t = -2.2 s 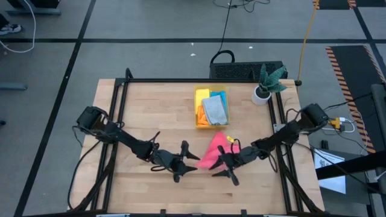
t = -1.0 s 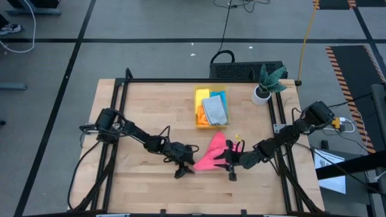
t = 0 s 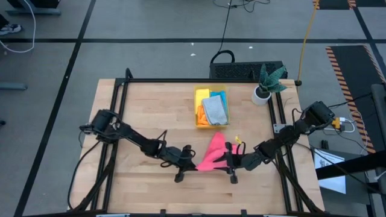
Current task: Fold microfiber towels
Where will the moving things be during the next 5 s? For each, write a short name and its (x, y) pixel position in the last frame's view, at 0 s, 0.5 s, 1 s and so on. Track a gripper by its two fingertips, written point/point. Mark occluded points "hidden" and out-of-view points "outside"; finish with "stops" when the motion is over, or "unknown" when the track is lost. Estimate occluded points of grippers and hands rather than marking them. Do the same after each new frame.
pink microfiber towel: (217, 154) (193, 167) (195, 161) (197, 154) (190, 167) (190, 167) (190, 168) (190, 168) (190, 168) (190, 166) (190, 163)
robot's left gripper: (198, 170)/(197, 170) (191, 157)/(191, 157) (195, 130)/(195, 130) (178, 168)/(178, 169) (170, 194)/(170, 195) (173, 195)/(172, 196) (172, 195)/(172, 196) (173, 194)/(172, 195) (173, 194)/(172, 195) (172, 193)/(172, 194) (174, 188)/(174, 189)
robot's right gripper: (214, 168)/(213, 162) (218, 174)/(217, 169) (217, 171)/(216, 166) (218, 168)/(218, 163) (205, 165)/(205, 160) (188, 147)/(189, 139) (189, 148)/(190, 146) (197, 153)/(197, 153) (186, 146)/(186, 142) (187, 149)/(187, 145) (193, 139)/(193, 139)

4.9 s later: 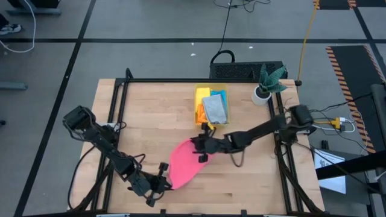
pink microfiber towel: (188, 162) (196, 167) (200, 159) (201, 147) (204, 155) (205, 163) (205, 166) (203, 170) (198, 175) (195, 178) (195, 174)
robot's left gripper: (174, 190)/(174, 190) (170, 176)/(170, 177) (175, 150)/(175, 150) (173, 154)/(172, 158) (182, 152)/(181, 158) (198, 170)/(196, 175) (207, 183)/(204, 188) (207, 182)/(205, 186) (195, 195)/(191, 199) (197, 193)/(193, 198) (195, 197)/(195, 197)
robot's right gripper: (190, 140)/(190, 139) (214, 150)/(214, 150) (221, 138)/(221, 138) (220, 165)/(220, 165) (220, 186)/(218, 180) (213, 203)/(209, 196) (217, 198)/(213, 192) (224, 188)/(222, 181) (226, 186)/(225, 180) (224, 188)/(222, 182) (224, 189)/(221, 182)

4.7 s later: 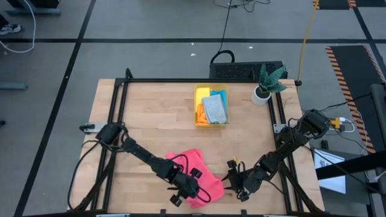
pink microfiber towel: (195, 178) (195, 172) (195, 166) (195, 161) (194, 159) (199, 167) (201, 175) (201, 148) (203, 159) (202, 163) (201, 166)
robot's left gripper: (196, 193)/(193, 196) (197, 192)/(197, 192) (191, 161)/(191, 161) (191, 149)/(192, 149) (191, 149)/(192, 149) (187, 158)/(187, 159) (176, 161)/(176, 161) (176, 132)/(176, 132) (177, 176)/(177, 176) (172, 187)/(172, 187) (174, 180)/(174, 181)
robot's right gripper: (224, 189)/(222, 182) (224, 193)/(221, 185) (222, 187)/(220, 178) (220, 186)/(218, 176) (214, 174)/(215, 168) (218, 167)/(218, 167) (228, 164)/(228, 164) (228, 138)/(228, 138) (228, 180)/(228, 180) (229, 193)/(229, 193) (230, 186)/(230, 186)

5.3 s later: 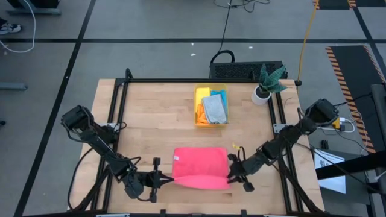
pink microfiber towel: (201, 168) (201, 168) (201, 168) (201, 168) (200, 167) (199, 164) (199, 162) (198, 161) (198, 160) (200, 160) (201, 159)
robot's left gripper: (174, 180)/(174, 181) (173, 179)/(173, 179) (173, 179)/(173, 179) (173, 179)/(173, 179) (170, 185)/(170, 185) (173, 165)/(173, 166) (174, 152)/(174, 152) (172, 148)/(172, 148) (173, 148)/(173, 149) (176, 148)/(176, 148) (178, 147)/(178, 147)
robot's right gripper: (228, 184)/(227, 182) (226, 174)/(226, 169) (221, 177)/(220, 171) (223, 172)/(223, 169) (226, 177)/(226, 177) (220, 158)/(220, 158) (224, 152)/(224, 152) (226, 145)/(226, 145) (224, 148)/(224, 148) (226, 148)/(226, 148) (226, 146)/(227, 143)

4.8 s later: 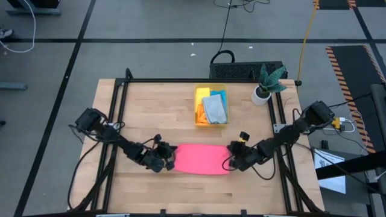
robot's left gripper: (177, 147)/(177, 148) (179, 146)/(180, 149) (182, 152)/(183, 154) (182, 148)/(182, 149) (180, 152)/(180, 152) (179, 145)/(180, 148) (178, 145)/(180, 152) (176, 145)/(177, 150) (184, 153)/(184, 158) (182, 143)/(182, 148) (184, 145)/(183, 150)
robot's right gripper: (227, 147)/(227, 146) (227, 143)/(229, 139) (222, 174)/(222, 172) (225, 184)/(225, 184) (217, 156)/(217, 156) (221, 159)/(221, 159) (220, 159)/(220, 159) (226, 175)/(226, 175) (220, 174)/(220, 174) (225, 185)/(225, 185) (216, 179)/(216, 179)

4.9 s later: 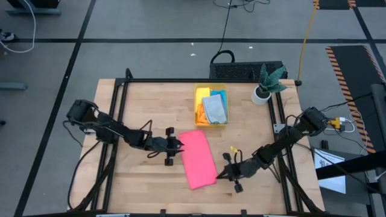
robot's left gripper: (184, 145)/(184, 150) (181, 142)/(181, 147) (182, 146)/(182, 151) (182, 157)/(182, 162) (181, 180)/(179, 186) (187, 178)/(183, 186) (186, 182)/(184, 185) (185, 183)/(185, 184) (184, 187)/(184, 188) stops
robot's right gripper: (217, 180)/(217, 180) (213, 190)/(213, 190) (205, 179)/(205, 179) (203, 184)/(203, 183) (205, 186)/(202, 179) (207, 186)/(204, 179) (210, 183)/(207, 178) (205, 184)/(203, 181) (206, 183)/(206, 182) (206, 190)/(204, 187) (207, 183)/(205, 178)

